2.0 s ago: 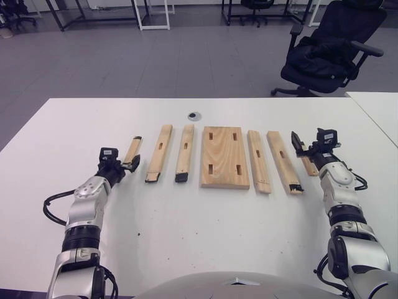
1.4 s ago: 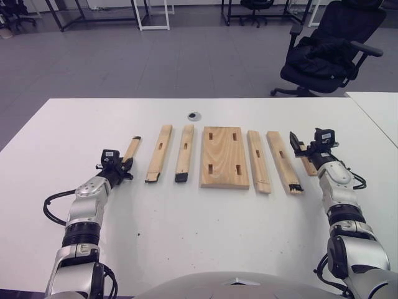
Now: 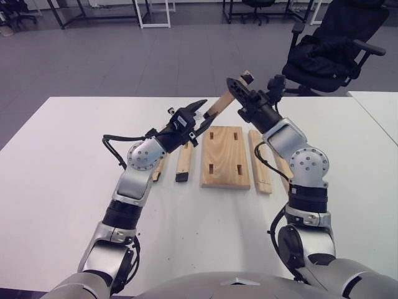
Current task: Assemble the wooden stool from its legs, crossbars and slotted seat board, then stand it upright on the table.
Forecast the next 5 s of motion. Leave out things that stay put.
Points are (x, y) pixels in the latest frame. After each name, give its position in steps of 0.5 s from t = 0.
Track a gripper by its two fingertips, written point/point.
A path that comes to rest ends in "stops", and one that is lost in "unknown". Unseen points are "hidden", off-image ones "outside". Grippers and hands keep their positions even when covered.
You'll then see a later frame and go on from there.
short wooden crossbar: (228, 96) (264, 131) (267, 143) (264, 145) (265, 144) (261, 137) (246, 120) (234, 108) (231, 121) (211, 130) (193, 138)
slotted wooden leg: (259, 161) (259, 161) (260, 164) (260, 165) (261, 164) (252, 156) (232, 134) (215, 118) (211, 129) (189, 139) (168, 148)
left gripper: (207, 100)/(217, 114) (170, 93)/(189, 100) (165, 95)/(186, 102) (169, 98)/(190, 106) (169, 99)/(189, 108) (171, 101)/(190, 107) (182, 98)/(197, 97) (190, 97)/(202, 92) (193, 107)/(203, 101) (171, 120)/(179, 114) (151, 131)/(157, 125)
right gripper: (227, 78)/(238, 80) (263, 117)/(272, 118) (262, 131)/(270, 130) (253, 136)/(266, 132) (248, 151)/(268, 143) (248, 162)/(267, 152) (233, 146)/(249, 135) (221, 136)/(235, 123) (220, 146)/(232, 131) (233, 155)/(244, 137) (245, 164)/(256, 146)

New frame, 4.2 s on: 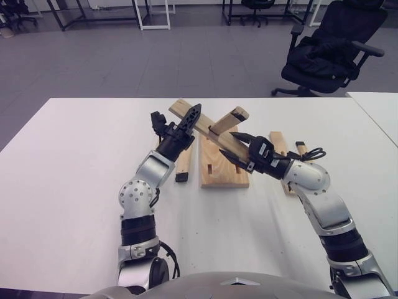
short wooden crossbar: (229, 121) (198, 135) (193, 138) (209, 138) (215, 141) (218, 143) stops
slotted wooden leg: (210, 131) (174, 145) (168, 148) (179, 141) (185, 137) (188, 135) stops
left gripper: (192, 109)/(201, 104) (158, 127)/(165, 121) (152, 131)/(157, 126) (166, 122)/(175, 117) (176, 122)/(186, 120) (183, 126)/(194, 125) (125, 101)/(155, 106) (132, 122)/(163, 132) (161, 147)/(183, 156) (169, 152)/(187, 163) (174, 153)/(187, 164)
right gripper: (219, 149)/(229, 132) (242, 159)/(254, 141) (243, 167)/(252, 149) (241, 168)/(250, 150) (239, 166)/(248, 147) (237, 163)/(247, 144) (247, 162)/(259, 144) (254, 162)/(266, 144) (250, 161)/(262, 143) (246, 160)/(258, 143) (244, 160)/(256, 143)

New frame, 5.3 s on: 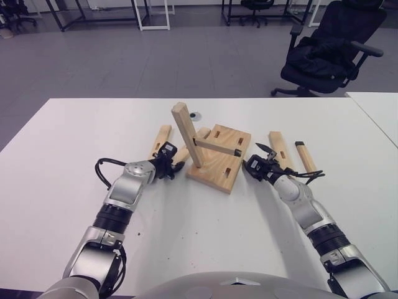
short wooden crossbar: (218, 147) (218, 147) (218, 147) (218, 147) (218, 147) (218, 147) (220, 147) (234, 149) (250, 148) (253, 147) (257, 138)
slotted wooden leg: (188, 134) (188, 134) (188, 134) (188, 134) (188, 134) (188, 134) (190, 135) (204, 141) (220, 143) (223, 147) (227, 143)
slotted wooden leg with black tip: (187, 149) (172, 42) (221, 22) (231, 38) (242, 62) (258, 108) (273, 147) (281, 144) (291, 143) (287, 142) (284, 141)
slotted wooden leg with black trim: (156, 153) (156, 153) (156, 153) (156, 153) (155, 153) (153, 153) (149, 154) (143, 158) stops
slotted wooden seat board: (220, 158) (220, 158) (220, 158) (220, 158) (220, 158) (220, 158) (221, 158) (228, 159) (238, 158) stops
left gripper: (175, 154)/(185, 162) (149, 62)/(168, 71) (192, 36)/(209, 55) (198, 47)/(212, 69) (193, 66)/(208, 89) (181, 108)/(197, 127) (173, 145)/(189, 162) (188, 148)/(203, 167) (197, 140)/(217, 154) (199, 143)/(219, 158) (193, 135)/(214, 149)
right gripper: (243, 160)/(256, 143) (251, 54)/(264, 56) (265, 0)/(281, 0) (265, 0)/(279, 0) (269, 22)/(281, 22) (280, 77)/(290, 77) (290, 123)/(299, 124) (294, 116)/(303, 119) (303, 116)/(312, 120) (292, 117)/(302, 120) (287, 119)/(297, 120)

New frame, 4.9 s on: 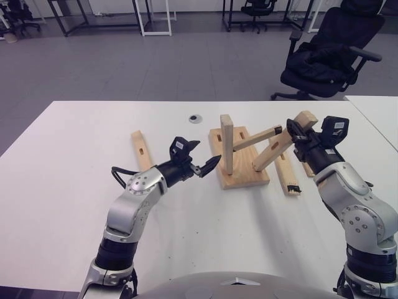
short wooden crossbar: (257, 138) (256, 137) (256, 137) (254, 138) (252, 138) (251, 135) (249, 136) (246, 138) (242, 139) (237, 140) (230, 138)
slotted wooden leg: (228, 143) (226, 143) (226, 143) (225, 143) (223, 143) (221, 141) (219, 141) (216, 141) (212, 142) (206, 144) (202, 146)
slotted wooden leg with black tip: (285, 141) (282, 140) (281, 138) (280, 137) (279, 136) (278, 137) (276, 137) (274, 138) (270, 138) (265, 138) (256, 133)
slotted wooden seat board: (237, 156) (236, 156) (236, 156) (235, 154) (234, 153) (234, 153) (232, 153) (231, 153) (227, 153) (222, 153) (214, 153)
left gripper: (200, 141)/(221, 156) (163, 107)/(188, 121) (198, 87)/(221, 100) (203, 88)/(226, 104) (209, 90)/(231, 108) (207, 87)/(229, 106) (204, 86)/(227, 104) (204, 84)/(226, 101) (207, 84)/(225, 103) (211, 86)/(222, 107) (201, 97)/(210, 115)
right gripper: (288, 119)/(298, 121) (285, 117)/(295, 118) (282, 116)/(292, 117) (279, 118)/(290, 118) (275, 120)/(287, 120) (274, 112)/(286, 113) (272, 114)/(287, 113) (269, 121)/(286, 117) (265, 123)/(283, 118) (260, 122)/(278, 117) (250, 118)/(267, 113)

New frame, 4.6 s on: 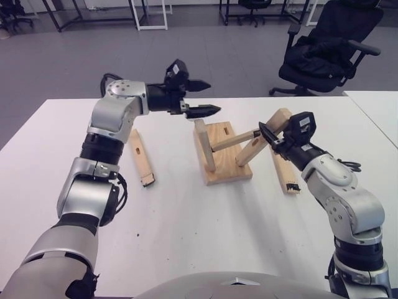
short wooden crossbar: (236, 140) (229, 138) (222, 136) (223, 135) (223, 135) (222, 135) (222, 137) (224, 138) (225, 139) stops
slotted wooden leg: (205, 145) (201, 146) (196, 147) (200, 148) (200, 148) (199, 149) (199, 149) (200, 149) (200, 148) stops
slotted wooden leg with black tip: (264, 138) (254, 132) (243, 127) (244, 125) (244, 125) (243, 126) (243, 127) (245, 127) (247, 127) stops
slotted wooden seat board: (221, 153) (212, 153) (204, 153) (203, 153) (203, 153) (203, 154) (203, 154) (204, 154) stops
left gripper: (211, 86)/(221, 108) (198, 100)/(207, 116) (185, 114)/(193, 124) (182, 101)/(200, 110) (177, 84)/(209, 89) (173, 85)/(207, 91) (170, 88)/(203, 96) (169, 84)/(203, 95) (169, 81)/(204, 93) (173, 76)/(208, 90) (178, 71)/(211, 88)
right gripper: (259, 122)/(277, 117) (248, 118)/(265, 112) (237, 113)/(252, 107) (231, 108)/(245, 101) (218, 102)/(231, 93) (213, 115)/(225, 108) (211, 129)/(223, 125) (212, 127)/(223, 124) (212, 126)/(223, 123) (227, 60)/(240, 59) (264, 31)/(278, 31)

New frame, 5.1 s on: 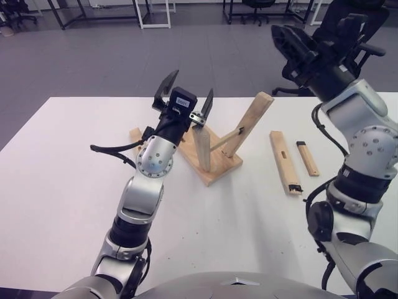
short wooden crossbar: (227, 139) (227, 139) (221, 146) (217, 151) (215, 151) (211, 151) (206, 150) (203, 149) (203, 149) (212, 149) (225, 145)
slotted wooden leg: (203, 147) (203, 147) (192, 146) (184, 145) (182, 145) (178, 145) (173, 143) (170, 140) (170, 140) (180, 141) (194, 140)
slotted wooden leg with black tip: (249, 125) (249, 125) (250, 138) (251, 146) (249, 147) (246, 148) (241, 148) (236, 149) (236, 149) (245, 146) (258, 139)
slotted wooden leg with black trim: (143, 158) (143, 157) (130, 165) (121, 170) stops
slotted wooden seat board: (206, 153) (206, 153) (210, 155) (213, 156) (212, 157) (210, 158) (208, 157) (206, 156) (206, 156) (211, 155) (218, 152)
left gripper: (178, 70)/(212, 88) (161, 124)/(185, 139) (165, 145)/(183, 162) (133, 64)/(171, 75) (141, 50)/(185, 56) (200, 116)/(231, 122) (196, 106)/(229, 113) (184, 92)/(217, 104) (110, 36)/(157, 41) (132, 111)/(166, 117) (151, 104)/(184, 114)
right gripper: (272, 26)/(285, 25) (248, 115)/(257, 109) (238, 161)/(246, 152) (250, 160)/(259, 152) (257, 155)/(267, 148) (256, 156)/(266, 149) (253, 151)/(264, 145) (255, 144)/(266, 139) (265, 126)/(279, 122) (268, 127)/(284, 122) (274, 119)/(292, 111)

